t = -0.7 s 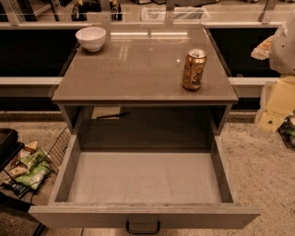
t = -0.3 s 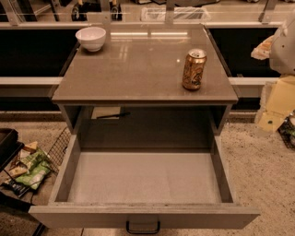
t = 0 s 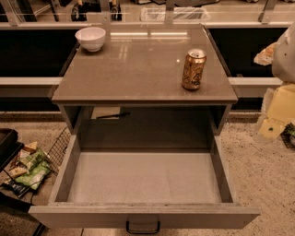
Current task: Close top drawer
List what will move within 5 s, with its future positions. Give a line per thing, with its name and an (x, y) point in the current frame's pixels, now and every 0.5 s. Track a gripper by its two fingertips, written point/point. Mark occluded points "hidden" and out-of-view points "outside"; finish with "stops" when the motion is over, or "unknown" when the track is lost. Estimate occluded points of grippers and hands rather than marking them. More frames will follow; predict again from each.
grey top drawer with black handle: (145, 166) (145, 166) (145, 166) (145, 166) (145, 166) (145, 166) (145, 166) (145, 160) (145, 149) (145, 138) (145, 122)
robot gripper with yellow fingers: (255, 60)/(261, 139) (266, 96)/(265, 172) (267, 150)/(265, 201) (261, 213)/(263, 227) outside outside (229, 234)/(231, 234) (197, 228)/(198, 234) (187, 219)/(188, 225) (182, 207)/(182, 212) (183, 185)/(183, 190)

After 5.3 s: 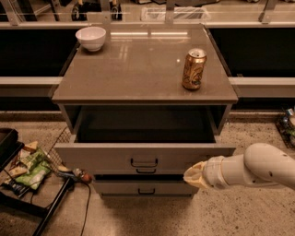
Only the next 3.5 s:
grey top drawer with black handle: (145, 121) (145, 120) (145, 114) (146, 108) (146, 104) stops
robot gripper with yellow fingers: (184, 174)/(185, 179) (183, 172)/(184, 177) (183, 165)/(183, 170) (189, 153)/(189, 158) (192, 148)/(192, 153) (197, 146)/(198, 151) (209, 148)/(210, 154) (236, 143)/(238, 148)

